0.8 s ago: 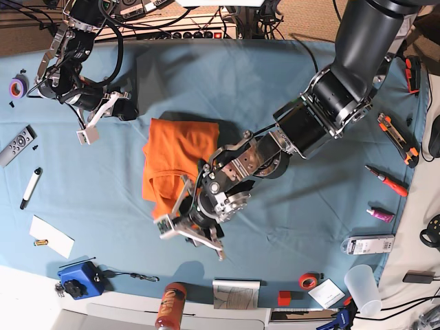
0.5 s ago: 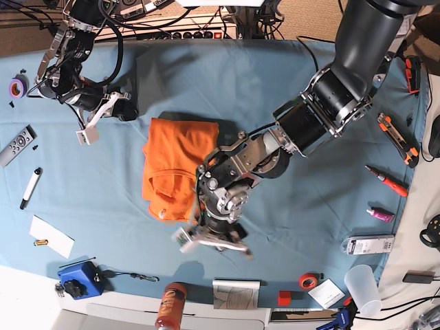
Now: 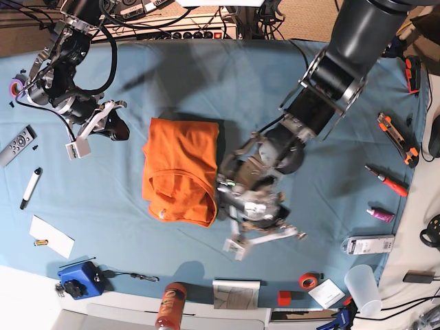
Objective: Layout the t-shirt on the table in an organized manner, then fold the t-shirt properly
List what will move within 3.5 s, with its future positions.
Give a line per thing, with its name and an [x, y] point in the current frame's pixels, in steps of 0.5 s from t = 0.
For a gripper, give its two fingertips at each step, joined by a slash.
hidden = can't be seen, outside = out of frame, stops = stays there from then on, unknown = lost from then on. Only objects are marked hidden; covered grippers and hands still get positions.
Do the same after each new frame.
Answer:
robot's left gripper: [271, 230]/[271, 230] [335, 190]/[335, 190] [345, 118]/[345, 118] [369, 57]/[368, 57] outside outside outside outside
robot's right gripper: [129, 131]/[128, 131] [128, 135]/[127, 135] [114, 116]/[114, 116] [95, 60]/[95, 60] [100, 12]/[100, 12] outside outside outside

